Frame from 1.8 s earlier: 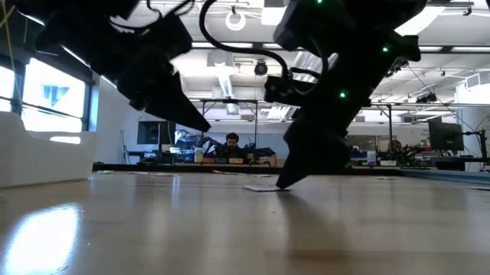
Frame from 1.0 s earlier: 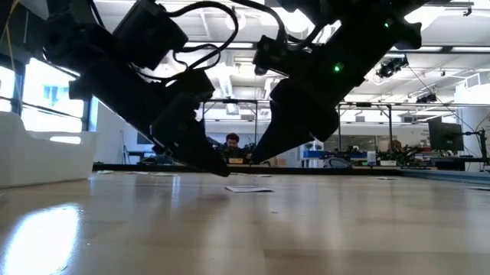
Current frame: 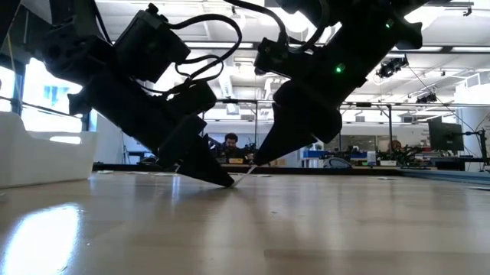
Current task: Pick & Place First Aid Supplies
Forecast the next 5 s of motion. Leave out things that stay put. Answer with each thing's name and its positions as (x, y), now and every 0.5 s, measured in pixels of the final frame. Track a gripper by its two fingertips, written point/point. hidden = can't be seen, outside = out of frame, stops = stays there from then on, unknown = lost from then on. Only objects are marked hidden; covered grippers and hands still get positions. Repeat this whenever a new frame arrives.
small white wipe packet: (243, 176) (182, 155) (120, 133) (64, 123) hidden hidden hidden hidden hidden hidden hidden
small white wipe packet: (262, 176) (262, 176) (262, 176) (262, 176) (262, 176) (262, 176) (262, 176) (262, 176) (263, 176) (263, 177) (243, 182)
robot's left gripper: (225, 188)/(225, 188) (200, 159)/(200, 159) (122, 99)/(122, 99) (50, 123)/(50, 123) (54, 128)/(54, 128) (65, 121)/(67, 122) (97, 87)/(99, 88) (101, 85)/(103, 85) (99, 86)/(102, 86) (99, 87)/(101, 87) (105, 85)/(107, 85)
robot's right gripper: (255, 162)/(260, 155) (256, 163)/(261, 156) (253, 161)/(259, 155) (252, 162)/(258, 157) (248, 158)/(254, 154) (244, 158)/(252, 154) (245, 146)/(256, 148) (248, 165)/(257, 166) (255, 177)/(264, 176) (257, 181)/(264, 181) (232, 186)/(238, 184)

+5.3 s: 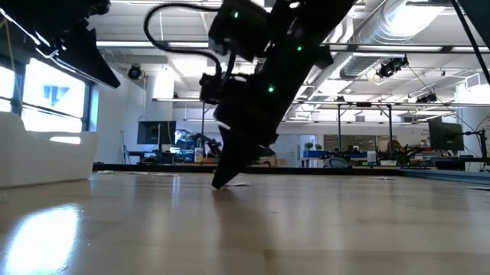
small white wipe packet: (231, 185) (230, 185) (230, 185) (230, 185) (230, 185) (180, 148) (130, 112) hidden hidden hidden hidden
robot's left gripper: (120, 84)/(121, 83) (160, 94)/(160, 94) (221, 149)/(221, 150) (228, 182)/(230, 185) (224, 186)/(225, 187) (213, 151)/(213, 151) (150, 89)/(150, 89) (50, 107)/(50, 107) (42, 143)/(42, 143) (49, 113)/(43, 109) (139, 71)/(141, 67)
robot's right gripper: (215, 185)/(222, 181) (251, 125)/(256, 121) (312, 106)/(318, 98) (304, 114)/(311, 107) (304, 115)/(311, 108) (304, 115)/(311, 108) (302, 114)/(309, 107) (296, 114)/(305, 108) (293, 114)/(301, 108) (288, 117)/(294, 112) (274, 111)/(280, 107)

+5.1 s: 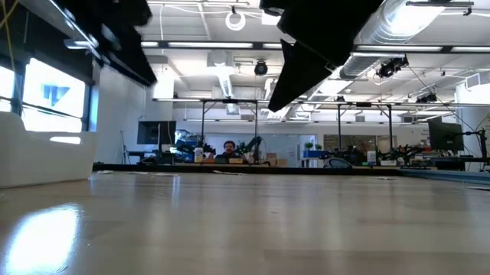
small white wipe packet: (165, 175) (165, 175) (165, 175) (162, 174) (161, 156) (144, 123) (66, 91) (51, 123) (60, 141) hidden hidden
robot's left gripper: (153, 85)/(157, 83) (172, 151)/(180, 151) (152, 171)/(161, 172) (149, 175)/(154, 175) (153, 172)/(154, 172) (150, 113)/(151, 113) (64, 87)/(64, 86) (54, 120)/(54, 120) (54, 137)/(55, 138) (57, 112)/(62, 116) (128, 88)/(138, 91)
robot's right gripper: (272, 110)/(278, 106) (267, 107)/(273, 104) (267, 108)/(273, 105) (267, 107)/(273, 105) (267, 107)/(273, 105) (266, 109)/(272, 106) (266, 109)/(272, 106) (265, 109)/(271, 107) (262, 107)/(269, 105) (259, 107)/(267, 105) (255, 105)/(263, 104)

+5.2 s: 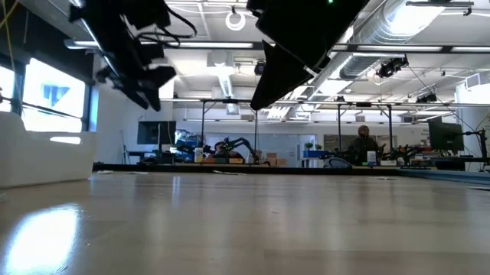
small white wipe packet: (138, 173) (138, 173) (138, 173) (138, 173) (138, 173) (136, 173) (135, 173) (137, 172) (137, 167) (107, 141) (76, 116)
robot's left gripper: (149, 107)/(159, 109) (159, 147)/(170, 149) (154, 156)/(165, 158) (146, 160)/(158, 163) (146, 173)/(156, 175) (149, 173)/(150, 173) (139, 169)/(145, 171) (131, 179)/(139, 180) (136, 179)/(137, 179) (143, 136)/(143, 136) (94, 92)/(94, 92)
robot's right gripper: (254, 107)/(262, 105) (247, 130)/(254, 126) stops

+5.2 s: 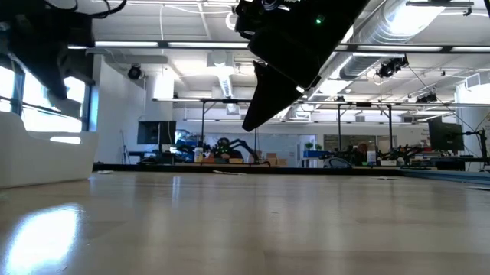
wrapped tan adhesive bandage: (2, 196) (2, 196) (2, 196) (2, 196) (2, 196) (2, 196) (31, 184) (79, 164) (149, 127) (183, 107) (188, 99)
robot's left gripper: (68, 99)/(68, 99) (38, 141)/(38, 141) (33, 127)/(28, 121) (76, 71)/(62, 55) outside (13, 170)/outside outside (16, 184)/(13, 185) (142, 93)/(142, 93) (169, 83)/(169, 83) (169, 82)/(169, 82)
robot's right gripper: (246, 128)/(253, 125) (241, 126)/(248, 123) (205, 127)/(211, 127) (203, 126)/(209, 125) (202, 125)/(208, 126) (202, 125)/(208, 126) (203, 126)/(209, 126) (204, 126)/(209, 126) (195, 118)/(203, 119) (192, 114)/(202, 115) (204, 121)/(205, 121)

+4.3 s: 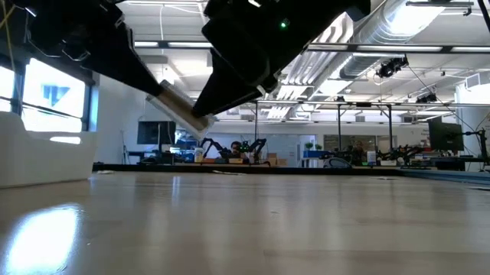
wrapped tan adhesive bandage: (181, 110) (186, 101) (189, 100) (263, 92) hidden hidden hidden hidden hidden hidden hidden
robot's left gripper: (162, 90)/(162, 90) (170, 82)/(170, 82) (169, 82)/(169, 83) (139, 53)/(133, 55) (133, 59)/(127, 60) (142, 53)/(137, 58) (144, 51)/(139, 57) stops
robot's right gripper: (195, 113)/(206, 113) (200, 120)/(207, 119) (205, 121)/(206, 121) (277, 109)/(277, 109) outside outside outside outside outside outside outside

